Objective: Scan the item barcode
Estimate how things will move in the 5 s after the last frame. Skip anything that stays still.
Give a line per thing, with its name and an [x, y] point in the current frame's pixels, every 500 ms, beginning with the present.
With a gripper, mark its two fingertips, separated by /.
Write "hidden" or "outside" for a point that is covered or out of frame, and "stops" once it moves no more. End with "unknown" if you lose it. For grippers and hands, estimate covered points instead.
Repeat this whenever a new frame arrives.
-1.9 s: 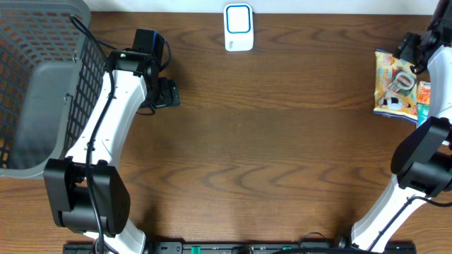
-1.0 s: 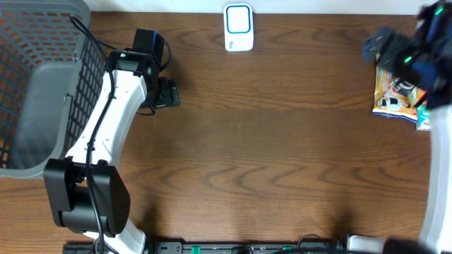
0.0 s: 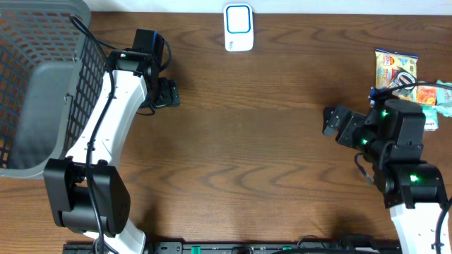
robot's right gripper: [326, 110]/[359, 121] [320, 135]/[357, 142] [324, 147]/[360, 154] [322, 160]/[357, 165] [321, 181]/[357, 188] [319, 181]/[351, 193] [320, 177]/[352, 189] [320, 161]/[355, 163] [320, 163]/[355, 158] [318, 153]/[354, 143] [312, 149]/[347, 138]

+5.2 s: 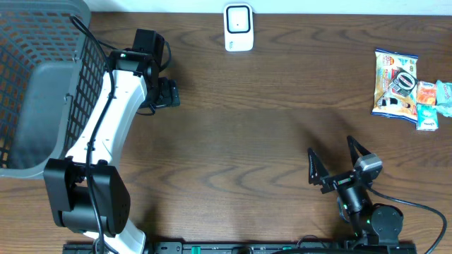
robot's right gripper: [311, 148]/[346, 137] [314, 148]/[348, 141] [320, 146]/[356, 142] [323, 145]/[359, 142] stops

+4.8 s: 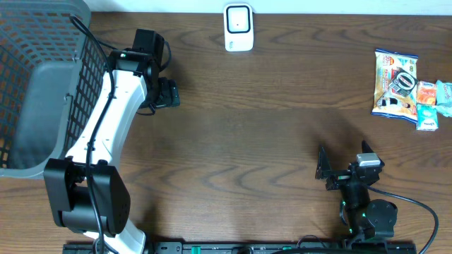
robot's left gripper: [133, 107]/[168, 101] [141, 98]/[175, 91] [137, 102]/[173, 93] [156, 99]/[190, 100] [153, 120]/[187, 127] [144, 139]/[181, 151] [144, 150]/[180, 164] [143, 144]/[180, 158] [137, 134]/[176, 148] [129, 135]/[168, 144] [128, 137]/[166, 144]

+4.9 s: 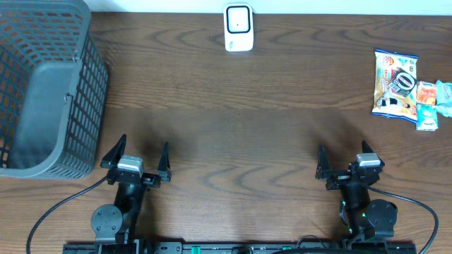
robot's left gripper: [127, 136]/[166, 143] [127, 142]/[165, 147] [123, 143]/[160, 146] [123, 143]/[160, 146] [122, 144]/[159, 145] [117, 145]/[155, 144] stops

